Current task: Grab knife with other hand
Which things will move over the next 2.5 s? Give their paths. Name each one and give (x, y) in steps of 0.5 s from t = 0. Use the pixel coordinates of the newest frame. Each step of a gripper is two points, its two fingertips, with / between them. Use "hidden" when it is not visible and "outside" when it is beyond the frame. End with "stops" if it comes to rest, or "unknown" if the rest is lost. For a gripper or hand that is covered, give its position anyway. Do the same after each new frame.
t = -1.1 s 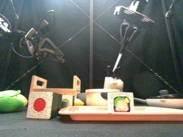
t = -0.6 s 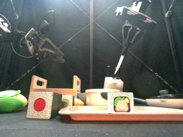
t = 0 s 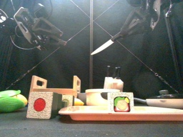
toy knife with white blade and black handle: (109, 43) (103, 34) (103, 34) (104, 36) (106, 43) (109, 49)
left gripper: (62, 34)/(66, 43) (70, 30)/(74, 39) (87, 40)/(89, 44) (90, 42)/(91, 45) (90, 44)/(89, 47) (91, 49)/(91, 52)
right gripper: (119, 34)/(121, 37) (116, 26)/(118, 30) (116, 26)/(118, 30) (118, 29)/(119, 33) (121, 39)/(122, 44) (127, 50)/(128, 55)

